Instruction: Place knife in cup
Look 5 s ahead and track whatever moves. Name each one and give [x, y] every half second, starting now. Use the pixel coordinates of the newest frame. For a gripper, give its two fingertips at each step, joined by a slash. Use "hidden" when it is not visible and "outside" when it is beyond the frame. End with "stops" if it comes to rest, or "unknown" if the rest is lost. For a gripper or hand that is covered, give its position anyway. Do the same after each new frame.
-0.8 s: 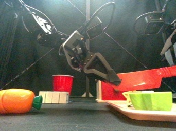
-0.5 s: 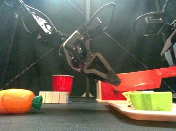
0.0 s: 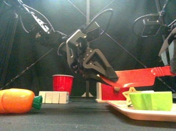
red plastic knife: [149, 76] [144, 70] [126, 55] [107, 45] [96, 46] [88, 51] [80, 58] [78, 63] [76, 66] [75, 68] [72, 73]
left gripper: [117, 80]/[112, 85] [101, 61]/[97, 69] [85, 45]/[83, 52] [63, 49]/[61, 55] [52, 60]/[49, 66] [46, 69]/[43, 75] [45, 70]/[41, 76] stops
right gripper: [175, 72]/[170, 69] [171, 70]/[166, 67] [150, 55]/[148, 52] [124, 43]/[124, 41] [110, 42]/[111, 40] [99, 45]/[100, 43] [90, 51]/[91, 50] [87, 54]/[88, 53] [85, 57]/[86, 56] [83, 59]/[85, 58] [84, 60]/[85, 59]

